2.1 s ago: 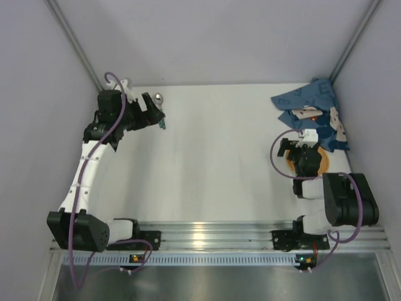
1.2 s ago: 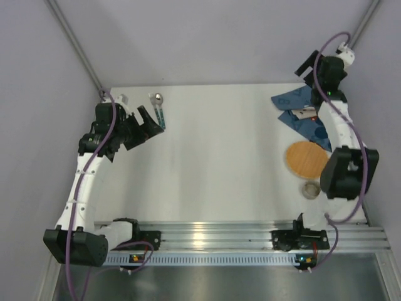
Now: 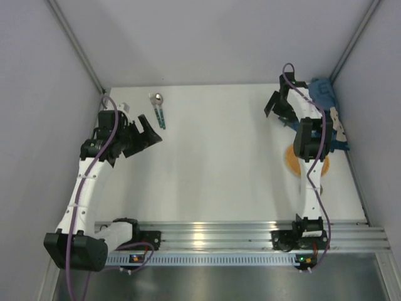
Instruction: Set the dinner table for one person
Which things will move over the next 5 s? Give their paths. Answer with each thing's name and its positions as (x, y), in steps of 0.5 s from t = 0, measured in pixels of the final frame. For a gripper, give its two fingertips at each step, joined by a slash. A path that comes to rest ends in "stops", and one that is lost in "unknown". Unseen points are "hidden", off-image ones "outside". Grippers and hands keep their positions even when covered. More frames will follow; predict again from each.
blue cartoon placemat: (315, 114) (315, 114) (311, 114) (281, 119) (233, 130) (233, 130) (232, 133) (226, 141) (214, 155) (211, 159) (211, 163)
robot's left gripper: (143, 148)/(161, 139) (145, 151)/(162, 141) (146, 150)/(163, 141) (144, 148)/(162, 140) (149, 159)/(166, 151) (178, 169)/(195, 163) (202, 158)/(205, 157) (192, 171)/(192, 171) (180, 185)/(180, 185) (176, 186)/(176, 186) (150, 183)/(150, 183)
robot's right gripper: (269, 117)/(285, 125) (281, 116)/(292, 122) (289, 119)/(289, 119) (228, 136)/(228, 136) (193, 154)/(211, 159) (246, 134)/(265, 143) (283, 152)/(302, 163) (264, 142)/(282, 151) (252, 158)/(266, 162) (250, 167)/(250, 167) (271, 172)/(271, 172)

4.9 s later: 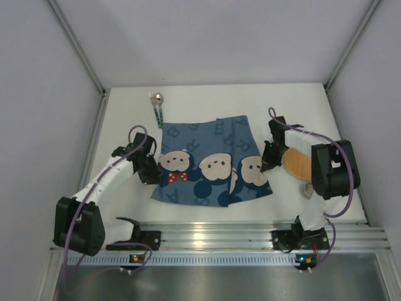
blue cartoon placemat: (211, 162) (213, 169) (213, 179) stops
green-handled fork: (155, 110) (155, 110) (155, 110) (155, 110) (155, 110) (153, 111) (148, 113) (147, 124) (159, 157) (161, 176) (161, 181)
robot's left gripper: (160, 183)/(160, 183) (144, 192)/(144, 192) (137, 186)/(155, 172) (146, 129)/(160, 120) (144, 115)/(158, 108) (146, 115)/(158, 110) (146, 116)/(148, 115) (143, 118)/(143, 117) (159, 157)/(160, 157) (161, 180)/(162, 180) (153, 166)/(165, 164)
robot's right gripper: (262, 170)/(262, 170) (283, 184)/(283, 184) (272, 179)/(294, 188) (265, 161)/(287, 168) (262, 164)/(283, 171) (259, 157)/(280, 165) (260, 158)/(280, 165) (258, 155)/(278, 162) (242, 139)/(262, 144) (244, 151)/(263, 156) (246, 155)/(265, 160)

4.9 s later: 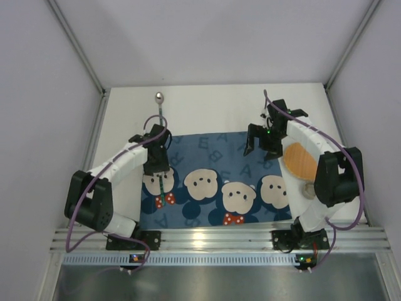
green-handled spoon: (160, 110) (160, 110) (160, 110) (162, 110) (202, 121) (243, 153) (262, 177) stops
round orange woven plate: (305, 161) (305, 161) (305, 161) (305, 161) (305, 161) (305, 161) (305, 161) (305, 161) (305, 161) (305, 161) (300, 155)
robot's left gripper: (153, 174)/(164, 172) (154, 109)/(164, 107) (157, 113)/(165, 111) (162, 112)/(163, 112) (204, 124)/(204, 124) (245, 155)/(246, 154) (264, 179)/(265, 179) (254, 178)/(273, 176) (202, 157)/(222, 153) (180, 167)/(199, 164) (183, 170)/(202, 169)
robot's right gripper: (245, 155)/(265, 160) (248, 156)/(268, 161) (252, 151)/(272, 157) (251, 150)/(271, 156) (254, 146)/(274, 154) (281, 144)/(303, 157) (297, 157)/(318, 172) (291, 146)/(314, 161) (320, 152)/(328, 173) (314, 160)/(322, 181) (316, 154)/(318, 164)

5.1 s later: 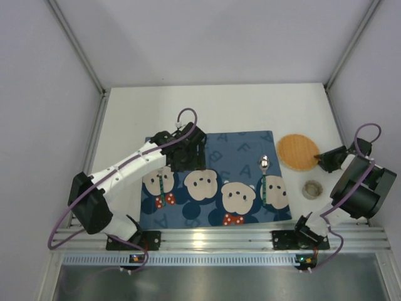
round orange woven plate: (298, 152) (293, 146) (272, 125) (222, 152) (205, 177) (204, 179) stops
small beige cup: (311, 189) (311, 189) (311, 189) (311, 189) (311, 189) (311, 189) (311, 189) (311, 189) (311, 189) (311, 182) (304, 154)
robot's left gripper: (184, 170)/(202, 169) (183, 172)/(202, 170) (173, 165)/(193, 161) (151, 172)/(173, 165) (142, 179)/(164, 171) (140, 184)/(162, 175) (142, 185)/(164, 176) (151, 178)/(173, 172) (161, 176)/(183, 171) (161, 178)/(183, 174) (163, 173)/(184, 169)
robot's right gripper: (316, 157)/(317, 161) (312, 152)/(312, 152) (297, 117)/(297, 117) (240, 145)/(240, 145) (220, 166)/(221, 166) (224, 175)/(225, 176) (222, 159)/(237, 163) (278, 136)/(299, 146) (304, 174)/(322, 189) (300, 186)/(305, 190) (298, 149)/(299, 150)

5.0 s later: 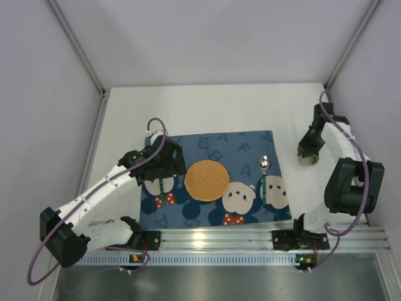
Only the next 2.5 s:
small beige cup: (308, 157) (256, 128) (251, 142) stops
robot's left gripper: (162, 174)/(184, 170) (157, 168)/(179, 164) (147, 170)/(170, 164) (142, 165)/(166, 161) (135, 157)/(159, 155) (126, 151)/(151, 149)
robot's right gripper: (300, 155)/(301, 156) (247, 131)/(248, 131) (240, 141)/(249, 144) (230, 132)/(249, 134) (232, 157)/(254, 153) (252, 157)/(272, 156)

